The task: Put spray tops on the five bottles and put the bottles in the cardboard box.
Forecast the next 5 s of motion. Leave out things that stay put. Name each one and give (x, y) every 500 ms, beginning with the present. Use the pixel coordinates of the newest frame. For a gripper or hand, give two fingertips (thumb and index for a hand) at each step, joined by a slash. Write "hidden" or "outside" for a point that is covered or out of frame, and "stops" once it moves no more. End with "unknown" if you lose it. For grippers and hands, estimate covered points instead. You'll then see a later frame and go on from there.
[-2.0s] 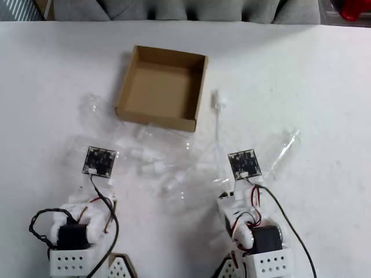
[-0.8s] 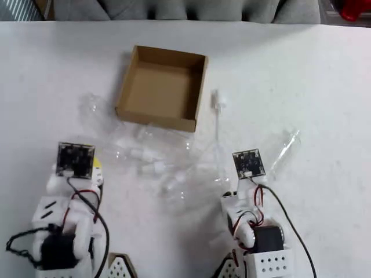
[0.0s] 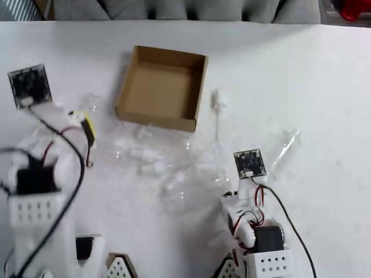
clear plastic bottle: (101, 116) (101, 116) (101, 116) (101, 116) (101, 116) (100, 118) (99, 120) (98, 122) stops
clear plastic bottle: (98, 151) (98, 151) (98, 151) (98, 151) (98, 151) (97, 153) (96, 156) (95, 159) stops
left gripper: (71, 113)/(82, 112) (70, 104)/(94, 95) (80, 115)/(103, 98) (86, 121)/(109, 101) (85, 121)/(109, 102) (84, 121)/(107, 104) (83, 121)/(107, 106) (83, 121)/(107, 109) stops
right gripper: (229, 192)/(235, 191) (229, 192)/(235, 191) (229, 192)/(235, 191) (229, 192)/(235, 191) (229, 192)/(235, 191) (233, 190)/(239, 190) (242, 186)/(249, 187) (256, 155)/(263, 156) (238, 133)/(250, 131) (225, 118)/(241, 115) (209, 105)/(228, 102)

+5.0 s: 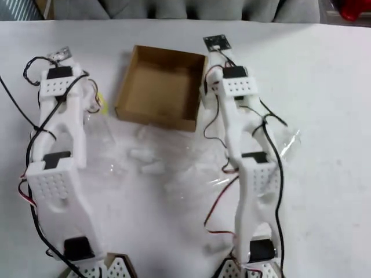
clear plastic bottle: (97, 123) (97, 123) (97, 123) (97, 122) (95, 121) (85, 123) (107, 113) (124, 112) (142, 124) (151, 134) (161, 144)
white spray top with tube: hidden hidden hidden hidden (237, 89) (240, 108) (268, 125) (235, 112) (207, 92) (209, 85) (211, 79)
clear plastic bottle: (95, 162) (95, 162) (95, 161) (95, 161) (95, 160) (94, 164) (95, 156) stops
left gripper: (83, 119)/(107, 112) (83, 119)/(107, 112) (83, 119)/(107, 111) (83, 119)/(108, 110) (81, 118)/(106, 110) (71, 119)/(97, 111) (94, 95)/(121, 87) (109, 102)/(144, 102) (133, 107)/(165, 118) (144, 117)/(175, 129) (154, 127)/(186, 139)
right gripper: (208, 104)/(227, 101) (211, 104)/(225, 102) (215, 100)/(226, 98) (222, 84)/(235, 83) (227, 83)/(242, 80) (226, 97)/(246, 93) (255, 112)/(277, 106) (221, 98)/(243, 95) (192, 82)/(216, 73) (197, 75)/(225, 69) (201, 67)/(234, 65)

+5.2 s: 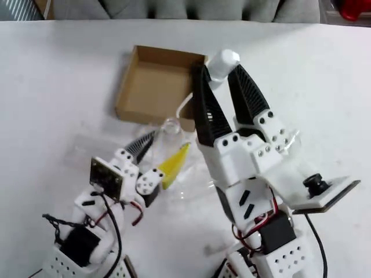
clear plastic bottle: (164, 147) (169, 152) (168, 150) (161, 142) (161, 141) stops
white spray top with tube: (212, 76) (193, 66) (179, 55) (186, 41) (186, 50) (179, 71) (162, 93) (161, 106) (164, 115) (164, 115) (161, 115)
left gripper: (157, 130)/(190, 142) (164, 133)/(194, 148) (163, 130)/(193, 146) (153, 123)/(184, 134) (151, 123)/(183, 133) (151, 123)/(183, 134) (150, 123)/(182, 135) stops
right gripper: (203, 64)/(237, 64) (183, 52)/(215, 50) (169, 40)/(198, 37) (176, 26)/(204, 25) (176, 34)/(203, 32) (169, 55)/(192, 52) (150, 83)/(169, 76) (160, 72)/(179, 64) (172, 56)/(190, 50) (164, 65)/(171, 64) (161, 80)/(167, 79)

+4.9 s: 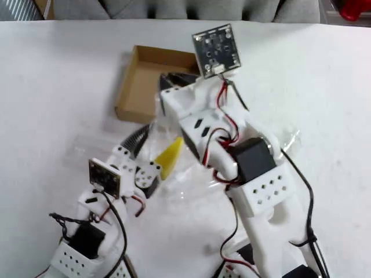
clear plastic bottle: (161, 142) (149, 131) (138, 120) (126, 108) (131, 112) (132, 116) (132, 117) (133, 113) (143, 84) (150, 56) (153, 54)
white spray top with tube: (163, 117) (149, 106) (134, 95) (119, 84) (124, 87) (125, 92) (124, 96) (125, 93) (138, 61) (147, 31) (150, 31)
left gripper: (151, 123)/(183, 136) (138, 117)/(169, 122) (124, 110)/(156, 108) (110, 103)/(143, 94) (114, 108)/(148, 99) (114, 107)/(150, 102) (112, 104)/(149, 102) (114, 96)/(151, 97) (127, 69)/(161, 70) (137, 49)/(165, 46) (141, 46)/(165, 43)
right gripper: (162, 74)/(169, 73) (155, 102)/(161, 101) (147, 131)/(153, 129) (140, 159)/(145, 156) (134, 161)/(139, 152) (152, 159)/(157, 152) (174, 155)/(179, 151) (202, 153)/(206, 152) (241, 158)/(245, 157) stops

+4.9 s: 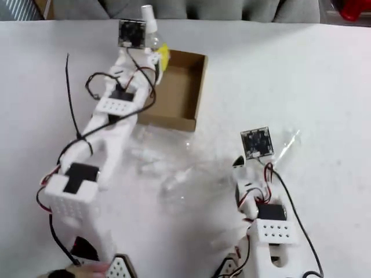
clear plastic bottle: (154, 54) (150, 56) (149, 56) (148, 56) (146, 56) stops
white spray top with tube: (151, 30) (146, 33) (144, 34) (145, 34) (142, 34) (142, 35) stops
left gripper: (142, 46)/(166, 43) (137, 47)/(161, 43) (136, 47)/(159, 43) (137, 47)/(159, 42) (134, 47)/(157, 43) (131, 47)/(158, 44) (129, 46)/(160, 45) (126, 49)/(159, 49) (125, 48)/(158, 48) (122, 51)/(156, 51) (116, 66)/(153, 66)
human hand: (100, 276)/(108, 266) (91, 266)/(107, 257) (89, 258)/(104, 252) (85, 258)/(102, 253) (83, 260)/(99, 256) (83, 262)/(96, 257) (82, 264)/(93, 259) (81, 272)/(92, 267) (80, 274)/(90, 270) (80, 277)/(93, 276) outside

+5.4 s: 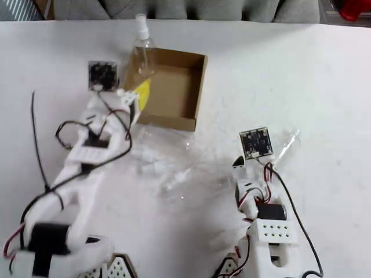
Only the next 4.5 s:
clear plastic bottle: hidden (98, 152) (98, 152) (98, 152) (98, 152) (98, 152) (98, 152) (100, 162) (100, 160) (103, 158)
left gripper: (111, 79)/(150, 78) (80, 117)/(117, 111) (74, 137)/(104, 150) (84, 145)/(104, 174) (103, 138)/(115, 172) (109, 139)/(118, 174) (106, 140)/(112, 175) (107, 151)/(109, 186) (101, 148)/(112, 181) (99, 149)/(120, 180)

